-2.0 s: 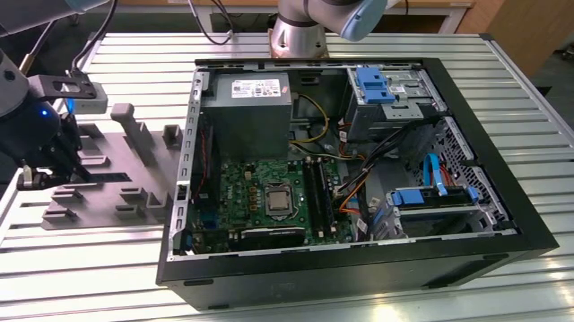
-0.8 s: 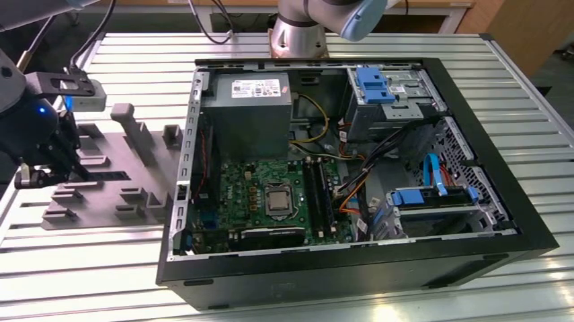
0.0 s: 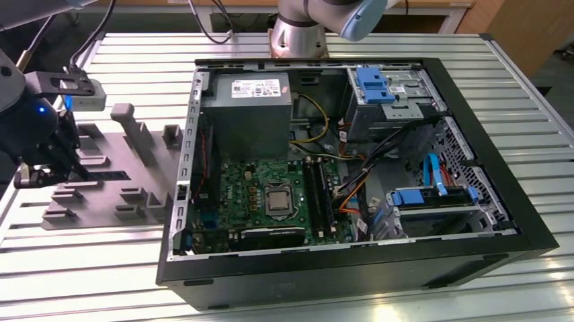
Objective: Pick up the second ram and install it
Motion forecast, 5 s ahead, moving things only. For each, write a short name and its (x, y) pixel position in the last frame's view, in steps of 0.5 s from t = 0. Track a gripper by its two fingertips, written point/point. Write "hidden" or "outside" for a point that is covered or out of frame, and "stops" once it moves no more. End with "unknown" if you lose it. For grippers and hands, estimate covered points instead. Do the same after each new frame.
RAM stick: (82, 178) (80, 176) (79, 174) (77, 173) (75, 170) (73, 168) (71, 166) (69, 164) (67, 162) stops
gripper: (83, 181)/(83, 183) (83, 180)/(82, 182) (81, 179)/(81, 181) (80, 177)/(79, 179) (78, 175)/(77, 177) (76, 173)/(75, 175) (74, 171)/(73, 173) (72, 168)/(71, 171) (69, 166)/(68, 168) (67, 163)/(66, 166) (66, 162)/(65, 164)

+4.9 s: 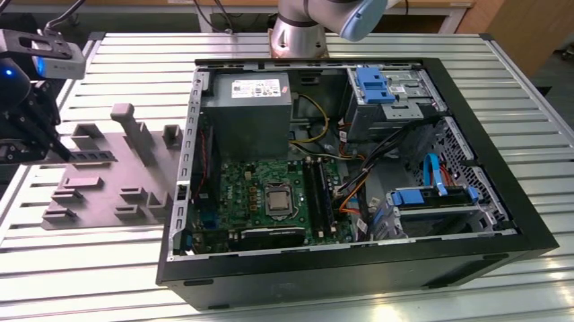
RAM stick: (65, 158) (63, 157) (62, 155) (58, 150) (53, 144) (47, 138) (41, 132) (34, 124) (26, 115) (19, 106) (13, 98)
gripper: (66, 162)/(65, 165) (65, 162)/(64, 164) (64, 160)/(63, 162) (60, 156)/(59, 158) (54, 150)/(53, 152) (49, 144)/(48, 147) (42, 138)/(41, 140) (35, 130)/(34, 133) (28, 123)/(27, 125) (20, 114)/(19, 117) (11, 105)/(10, 108)

